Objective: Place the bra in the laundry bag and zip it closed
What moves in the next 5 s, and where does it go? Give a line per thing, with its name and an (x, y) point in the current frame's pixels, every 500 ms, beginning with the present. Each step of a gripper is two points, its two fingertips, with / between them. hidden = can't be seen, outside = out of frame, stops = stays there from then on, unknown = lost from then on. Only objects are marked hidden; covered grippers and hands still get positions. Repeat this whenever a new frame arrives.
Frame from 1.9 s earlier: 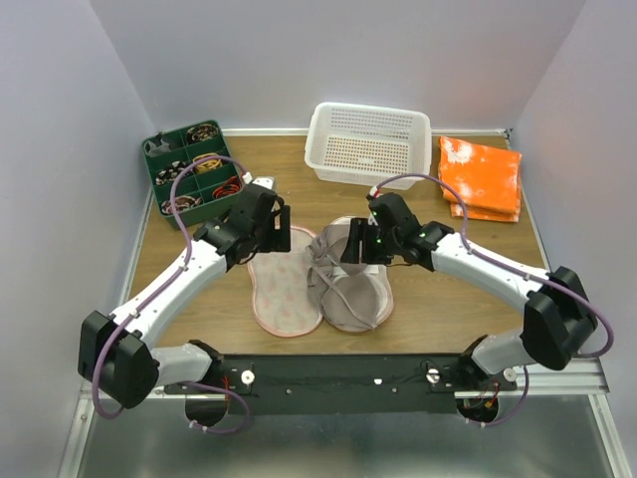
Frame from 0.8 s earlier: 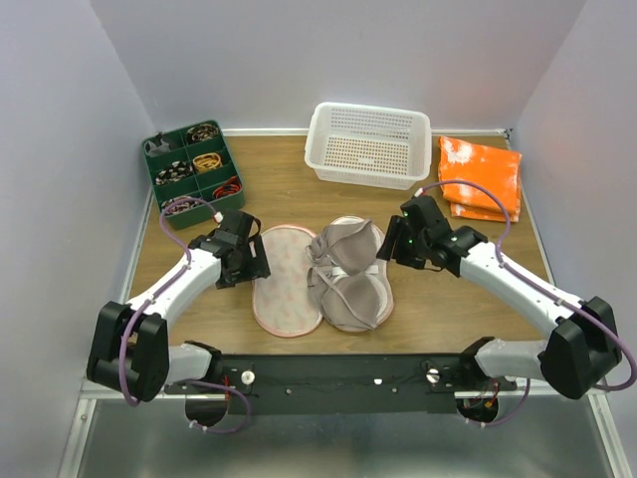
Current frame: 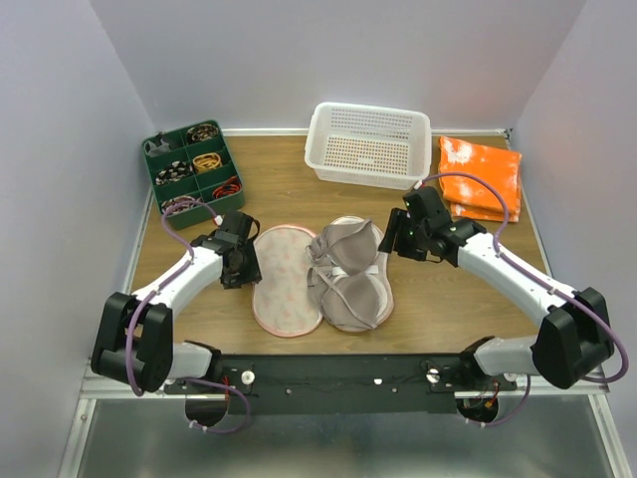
pink floral laundry bag: (320, 278) (320, 278) (320, 278) (320, 278) (322, 275) (325, 269) (336, 269) (352, 273) (361, 275) (368, 276) (371, 277)
grey bra: (345, 275) (345, 275) (345, 275) (345, 275) (345, 275) (345, 274) (347, 274) (355, 274) (366, 276) (377, 278) (379, 278)
left gripper: (261, 280)/(242, 287) (261, 280)/(244, 287) (260, 279)/(253, 285) (263, 281)/(256, 286) (268, 274)/(262, 279) (280, 256)/(275, 261) (306, 249)/(301, 253) (351, 251)/(347, 255) (371, 255)/(367, 258) (387, 261)/(383, 264) (390, 265)/(386, 267)
right gripper: (378, 250)/(400, 256) (377, 250)/(399, 256) (376, 250)/(398, 256) (377, 250)/(398, 256) (380, 251)/(401, 258) (388, 255)/(409, 264) (395, 262)/(417, 272) (400, 270)/(423, 280) (392, 269)/(415, 278) (389, 268)/(406, 276) (403, 265)/(423, 277)

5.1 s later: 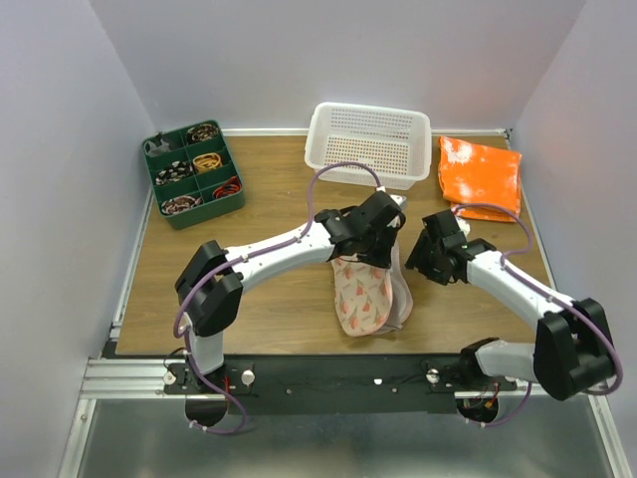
pink floral laundry bag: (371, 277) (377, 277) (379, 277) (379, 277) (380, 277) (383, 275) (396, 267) (403, 257) stops
left gripper: (390, 265)/(386, 268) (404, 263)/(399, 265) (420, 263)/(402, 259) (352, 254)/(334, 254) (338, 271)/(318, 272) (349, 274)/(328, 275) (352, 272)/(331, 273) (353, 271)/(332, 272) (354, 269)/(333, 270) (351, 267)/(331, 267) (348, 265)/(328, 265)
right gripper: (406, 265)/(428, 278) (414, 267)/(436, 281) (428, 247)/(450, 266) (397, 262)/(420, 271) (394, 271)/(411, 276) (401, 271)/(409, 273) (414, 255)/(421, 259) (416, 244)/(422, 248) (415, 230)/(433, 240) (423, 229)/(444, 237) (418, 228)/(442, 241)

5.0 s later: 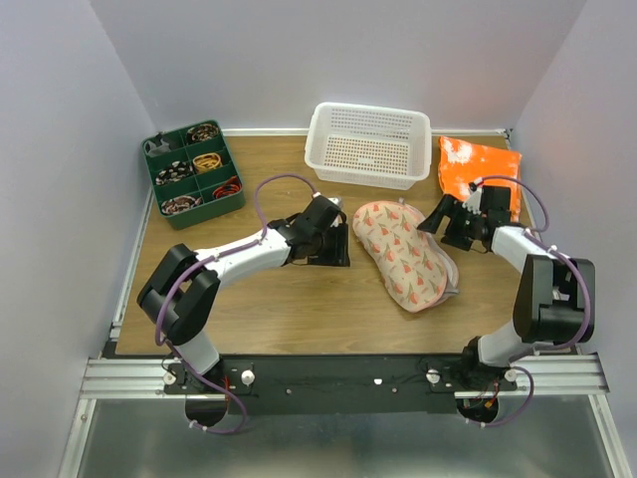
pink floral laundry bag: (404, 255) (400, 257) (380, 263) (375, 264) (376, 264) (377, 263) (378, 263) (380, 264) (384, 265) (395, 263) (407, 256)
left gripper: (348, 265)/(328, 265) (346, 263)/(326, 263) (345, 260)/(325, 260) (350, 260)/(330, 259) (357, 258)/(336, 258) (360, 257)/(339, 258) (363, 256)/(343, 257) (368, 257)/(347, 258) (369, 259)/(348, 259) (366, 259)/(346, 259) (361, 256)/(341, 256)
right gripper: (418, 228)/(442, 241) (409, 236)/(430, 248) (398, 245)/(422, 255) (396, 257)/(421, 270) (395, 261)/(417, 273) (396, 262)/(415, 272) (396, 262)/(414, 271) (398, 267)/(411, 274) (403, 265)/(412, 270) (416, 259)/(421, 262) (424, 253)/(429, 257)

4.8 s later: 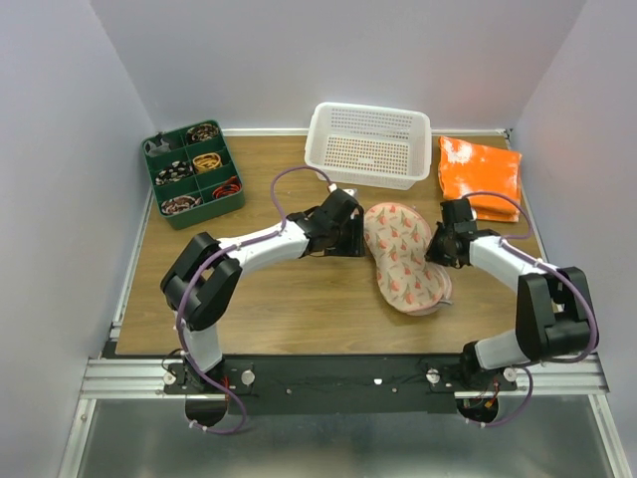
pink floral laundry bag: (406, 259) (409, 251) (375, 260) (364, 266) (364, 266) (366, 263) (366, 262) (370, 276) (357, 267) (350, 263) (350, 263)
left gripper: (364, 256)/(344, 256) (353, 255)/(334, 256) (331, 240)/(312, 243) (318, 225)/(297, 228) (335, 226)/(315, 227) (332, 232)/(320, 233) (325, 241)/(320, 242) (322, 279)/(311, 284) (319, 279)/(304, 287) (319, 274)/(301, 284) (319, 269)/(302, 278)
right gripper: (425, 258)/(430, 261) (423, 244)/(428, 248) (386, 246)/(391, 249) (377, 232)/(396, 234) (372, 255)/(395, 258) (368, 274)/(390, 277) (363, 294)/(384, 297) (368, 297)/(388, 300) (372, 266)/(392, 268) (371, 266)/(391, 269) (365, 285)/(385, 289)

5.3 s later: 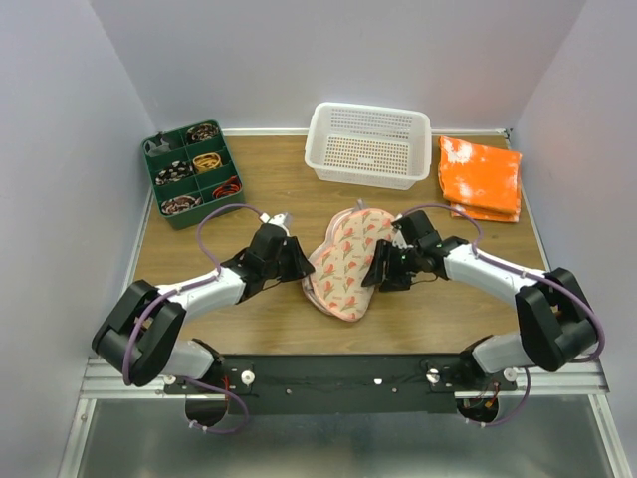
pink floral laundry bag: (350, 263) (346, 263) (340, 258) (337, 253) (334, 251) (332, 250) (332, 248) (335, 245) (338, 241) (341, 238) (342, 237)
left gripper: (314, 270)/(303, 278) (309, 273)/(304, 278) (313, 271)/(304, 277) (311, 272)/(304, 278) (305, 272)/(300, 276) (300, 270)/(296, 274) (302, 266)/(298, 271) (305, 262)/(301, 266) (308, 259)/(304, 263) (310, 258)/(306, 262) (313, 257)/(306, 262)
right gripper: (362, 286)/(381, 291) (347, 282)/(366, 287) (340, 275)/(359, 280) (334, 268)/(353, 272) (345, 268)/(364, 273) (360, 269)/(379, 275) (347, 252)/(365, 260) (343, 254)/(362, 262) (346, 244)/(366, 254) (350, 235)/(370, 246) (351, 235)/(371, 246)

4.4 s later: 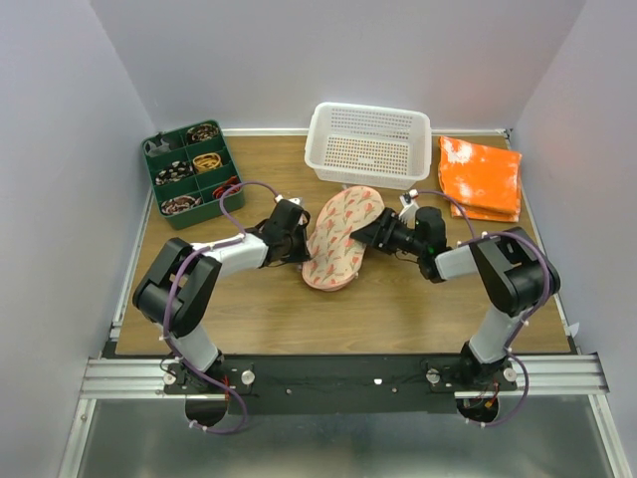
left gripper: (310, 258)/(306, 262) (312, 258)/(306, 262) (315, 257)/(306, 261) (318, 257)/(307, 261) (321, 256)/(307, 261) (324, 256)/(308, 261) (327, 256)/(308, 260) (330, 255)/(309, 260) (333, 255)/(309, 260) (336, 255)/(310, 259) (339, 254)/(310, 259)

